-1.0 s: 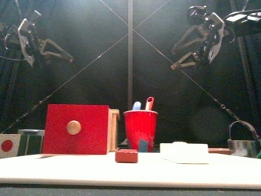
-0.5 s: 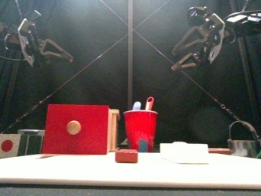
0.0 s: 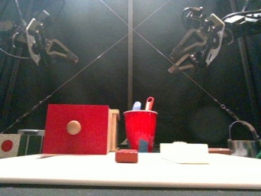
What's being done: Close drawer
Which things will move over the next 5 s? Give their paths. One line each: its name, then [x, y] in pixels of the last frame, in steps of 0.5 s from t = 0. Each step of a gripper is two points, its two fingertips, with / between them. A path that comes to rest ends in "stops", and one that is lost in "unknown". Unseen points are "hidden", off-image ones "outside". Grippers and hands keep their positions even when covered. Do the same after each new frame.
red drawer with wooden knob: [78, 129] [78, 129] [78, 129] [78, 129] [78, 129] [78, 129] [78, 129] [78, 129] [81, 130] [86, 131] [89, 131]
left gripper: [77, 61]/[72, 61] [83, 66]/[79, 67] [89, 71]/[85, 73] [97, 82]/[93, 83] [101, 104]/[96, 104] [100, 120]/[96, 120] [99, 123]/[95, 123] [99, 124]/[95, 124] [99, 124]/[95, 124] [99, 124]/[95, 124] [100, 118]/[96, 118]
right gripper: [171, 57]/[170, 71] [166, 57]/[165, 66] [160, 57]/[161, 61] [146, 63]/[147, 65] [122, 73]/[124, 75] [97, 86]/[99, 89] [71, 111]/[74, 114] [69, 127]/[72, 128] [73, 127]/[76, 129] [81, 128]/[83, 129] [94, 119]/[97, 120]

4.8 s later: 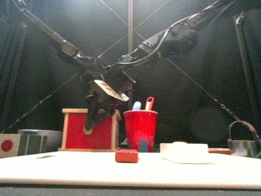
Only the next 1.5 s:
left gripper: [99, 124]/[95, 124] [101, 107]/[98, 108] [103, 91]/[100, 93] [105, 79]/[102, 80]
right gripper: [86, 128]/[89, 129] [108, 104]/[110, 105] [129, 80]/[131, 82] [146, 61]/[148, 63]

